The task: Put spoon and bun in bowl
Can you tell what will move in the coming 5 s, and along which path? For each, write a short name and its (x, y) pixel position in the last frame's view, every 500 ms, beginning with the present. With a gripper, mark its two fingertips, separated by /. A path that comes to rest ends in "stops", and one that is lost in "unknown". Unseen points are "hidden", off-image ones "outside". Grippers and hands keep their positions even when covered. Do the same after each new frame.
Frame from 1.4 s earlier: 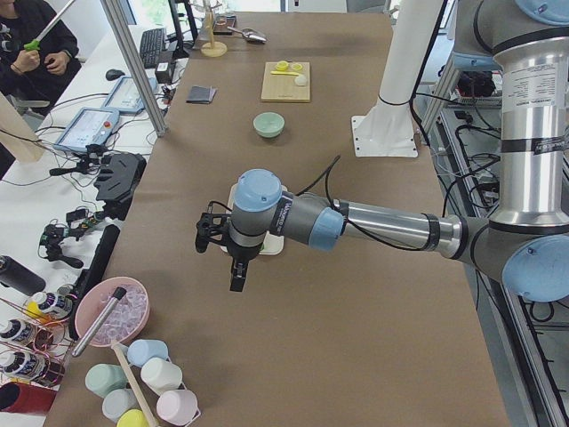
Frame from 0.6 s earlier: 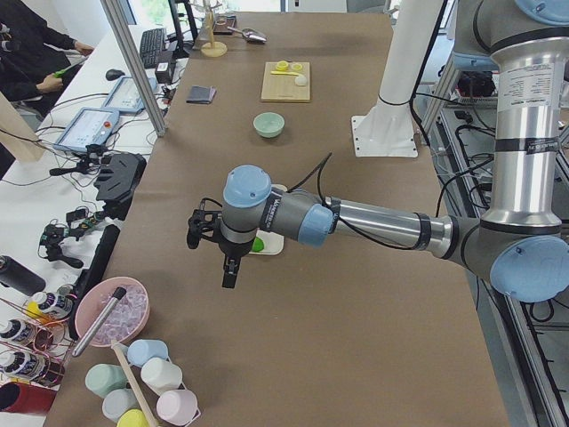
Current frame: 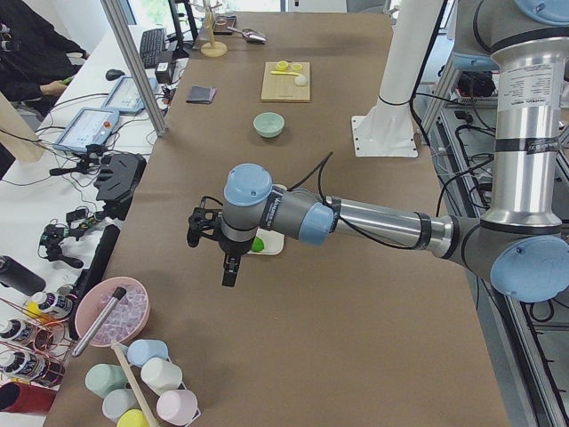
robot's left gripper: (228, 283)/(233, 252) (228, 282)/(233, 251) (228, 280)/(233, 250) (217, 245)/(229, 218) (221, 192)/(238, 172) (230, 178)/(244, 161) (239, 182)/(251, 166) (240, 190)/(252, 174) (238, 195)/(250, 179) (240, 196)/(252, 180) (243, 195)/(252, 183)
robot's right gripper: (297, 6)/outside (297, 6)/outside (297, 6)/outside (294, 5)/outside (290, 4)/outside (289, 5)/(288, 1) (290, 7)/(288, 4) (288, 19)/(287, 14) (291, 29)/(288, 24) (292, 33)/(289, 29) (294, 36)/(290, 31)

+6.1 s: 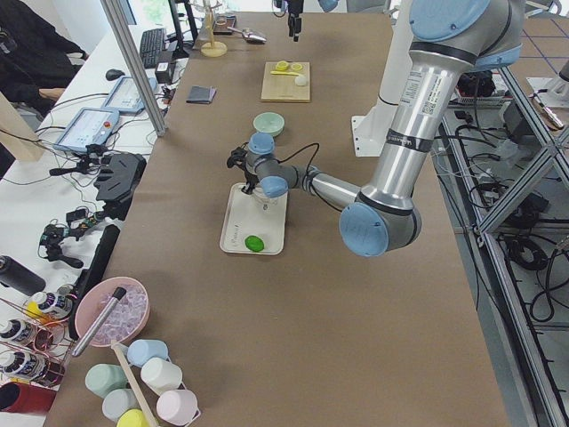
white spoon: (260, 194) (253, 174) (251, 146) (250, 121) (255, 118) (260, 114) (263, 111) (262, 109) (258, 109) hidden hidden
white bun: (300, 80) (300, 80) (300, 80) (300, 80) (300, 80) (300, 80) (299, 76) (297, 72) (295, 70) (291, 74) (287, 77)
robot's left gripper: (249, 193)/(253, 188) (248, 182)/(250, 180) (243, 141)/(245, 138) (247, 119)/(248, 116) (254, 116)/(255, 113) (258, 115)/(259, 112) (260, 115)/(260, 112) (259, 111)/(259, 108) (255, 110)/(255, 107) (250, 120)/(252, 112) (245, 130)/(250, 111)
robot's right gripper: (296, 42)/(291, 38) (295, 47)/(291, 42) (298, 68)/(297, 61) (299, 76)/(298, 68) (298, 81)/(297, 73) (298, 82)/(297, 77) (298, 79)/(298, 78) (294, 71)/(295, 70) (293, 71)/(293, 70) (293, 71)/(293, 70) (288, 74)/(289, 73)

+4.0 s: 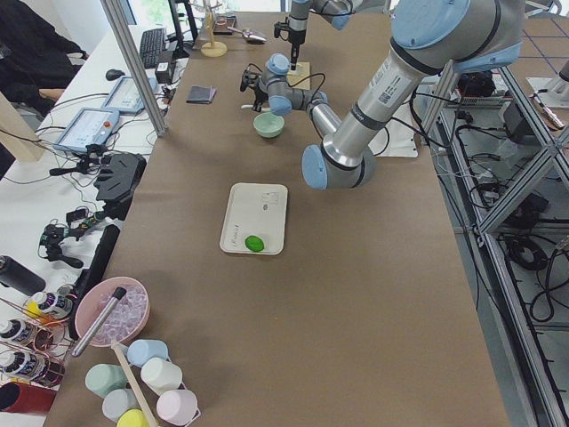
white spoon: (258, 109) hidden hidden hidden hidden (258, 122) stops
white bun: (295, 70) (291, 74) (286, 77) (277, 91) (271, 107) (270, 123) stops
robot's left gripper: (254, 110)/(255, 107) (250, 122)/(252, 112) (244, 131)/(249, 112) (221, 167)/(233, 149) (202, 198)/(218, 177) (200, 206)/(216, 185) (199, 210)/(215, 189) (205, 233)/(218, 209) (219, 274)/(230, 245) (249, 319)/(254, 285) (268, 309)/(267, 275)
robot's right gripper: (293, 71)/(293, 70) (293, 71)/(293, 70) (288, 75)/(288, 74) (273, 90)/(274, 90) (267, 109)/(267, 108) (266, 116)/(267, 112) (264, 99)/(266, 91) (263, 64)/(263, 55) (259, 30)/(258, 22) (277, 8)/(277, 1) (289, 1)/outside

